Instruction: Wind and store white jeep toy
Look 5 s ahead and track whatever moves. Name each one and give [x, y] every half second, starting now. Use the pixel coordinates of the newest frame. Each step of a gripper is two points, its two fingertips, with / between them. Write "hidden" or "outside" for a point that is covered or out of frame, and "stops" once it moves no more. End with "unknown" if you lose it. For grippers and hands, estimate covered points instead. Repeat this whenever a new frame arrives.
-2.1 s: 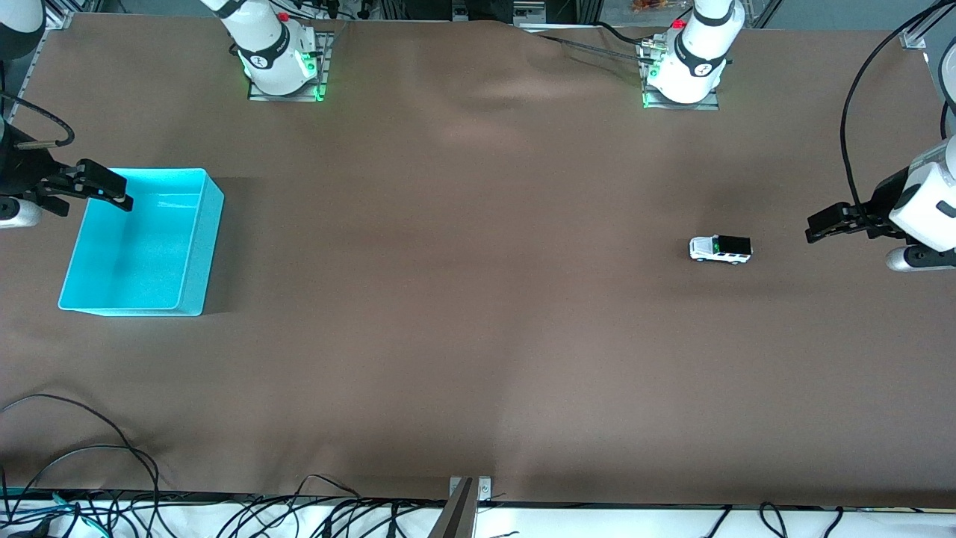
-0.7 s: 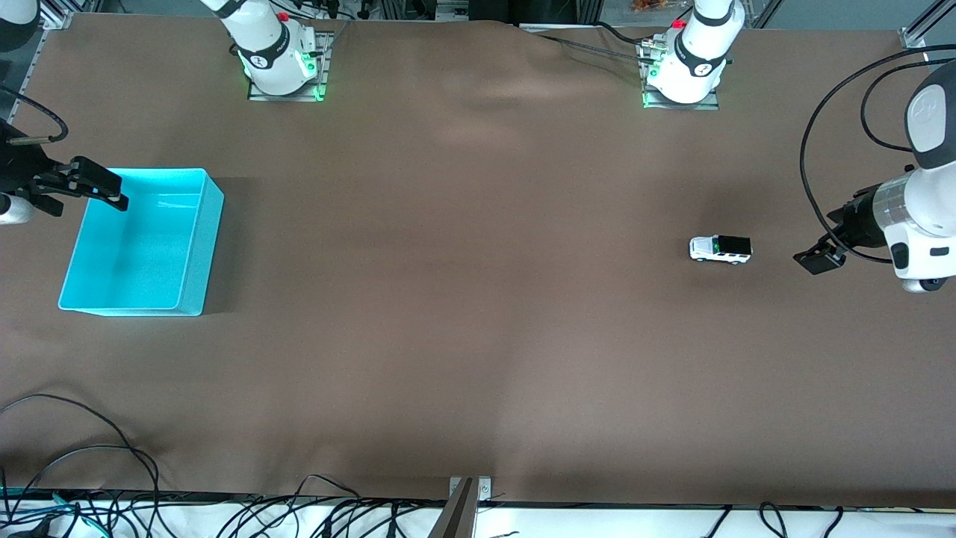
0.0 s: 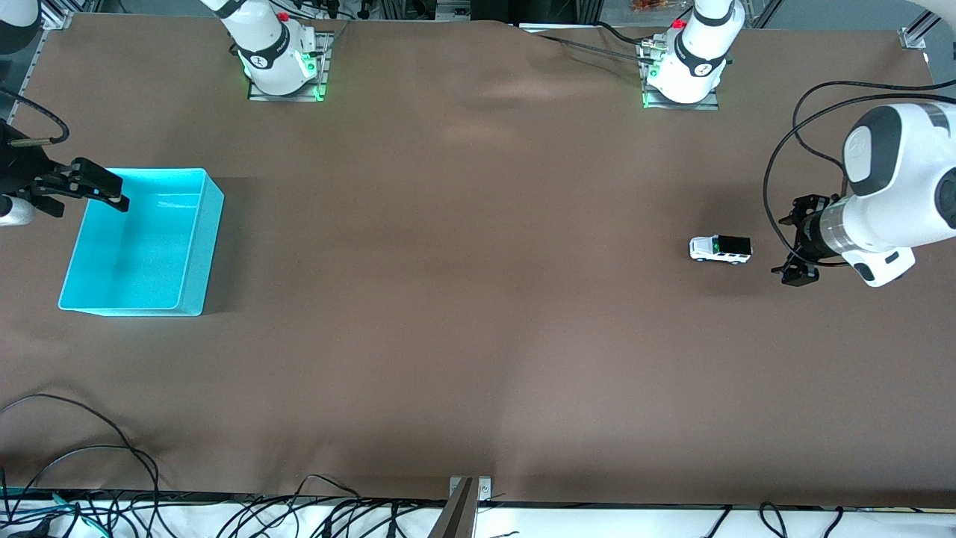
white toy jeep: [720, 248] [720, 248] [720, 248] [711, 250] [700, 253] [689, 256] [654, 250] [651, 250] [675, 252] [710, 256] [729, 257]
robot's left gripper: [775, 270]/[781, 225] [752, 272]/[753, 231] [738, 264]/[734, 226] [727, 259]/[723, 225] [725, 259]/[722, 240] [694, 264]/[692, 245] [659, 258]/[656, 239] [657, 257]/[654, 239] [679, 261]/[676, 242] [719, 264]/[716, 246] [755, 267]/[751, 248]

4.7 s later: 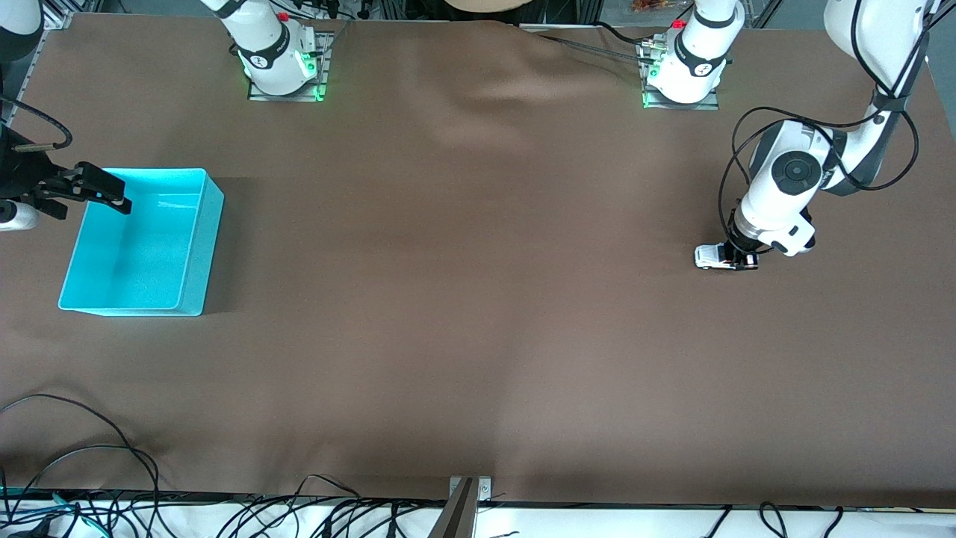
white toy jeep: [724, 257] [732, 257] [723, 256] [648, 252] [572, 248] [475, 244] [364, 240] [275, 238] [262, 237] [250, 236] [242, 236]
robot's left gripper: [733, 265]/[729, 247] [764, 268]/[761, 249] [780, 279]/[776, 243] [819, 275]/[823, 236] [855, 291]/[876, 252] [881, 270]/[926, 245] [874, 261]/[929, 249] [862, 260]/[918, 249] [860, 259]/[916, 250] [858, 259]/[914, 250] [852, 261]/[907, 252]

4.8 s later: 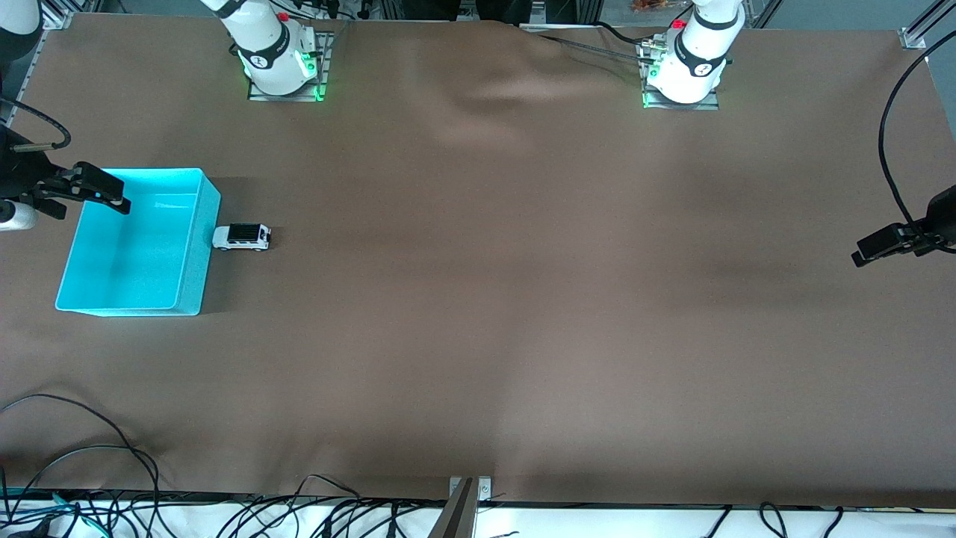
robot's right gripper: [66, 213]/[125, 209] [71, 210]/[129, 205] [94, 214]/[150, 210] [131, 228]/[182, 224] [165, 233]/[213, 230] [188, 227]/[232, 229] [208, 217]/[247, 229] [225, 207]/[252, 231] [228, 207]/[245, 237] [226, 211]/[236, 243] [235, 216]/[240, 249]

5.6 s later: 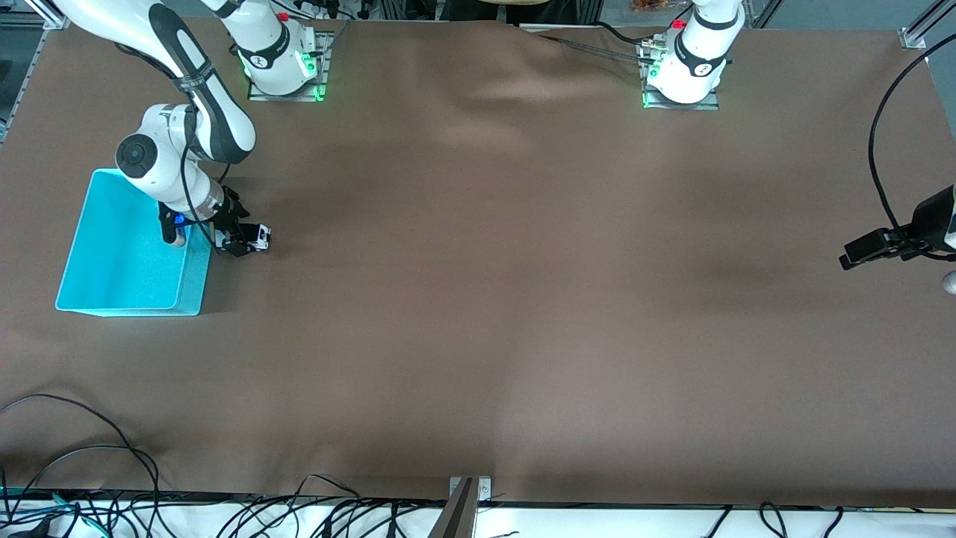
white toy jeep: [242, 236] [239, 239] [248, 239] [251, 236] [206, 230] [146, 217] [137, 211] stops
robot's right gripper: [244, 217]/[250, 250] [245, 229]/[247, 247] [256, 225]/[259, 244] [266, 222]/[276, 240] [194, 212]/[212, 223] [139, 200]/[161, 207] [127, 194]/[148, 201] [131, 198]/[152, 205] [131, 200]/[154, 208] [117, 199]/[155, 211] [104, 200]/[146, 211]

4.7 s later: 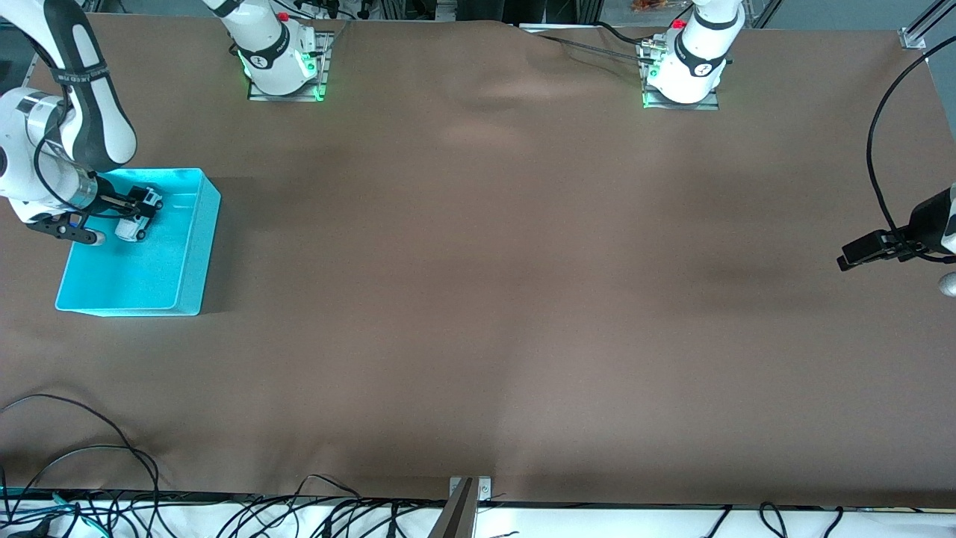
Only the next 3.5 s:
robot's left gripper: [842, 264]/[896, 256] [842, 264]/[896, 256] [842, 264]/[896, 256] [842, 264]/[896, 256] [841, 264]/[895, 256] [843, 263]/[898, 256] [847, 261]/[903, 255] [887, 252]/[949, 243]
robot's right gripper: [112, 201]/[151, 213] [98, 196]/[141, 207] [93, 182]/[138, 192] [112, 170]/[157, 178] [115, 158]/[164, 164] [99, 157]/[151, 164] [86, 169]/[141, 176] [79, 180]/[134, 187]

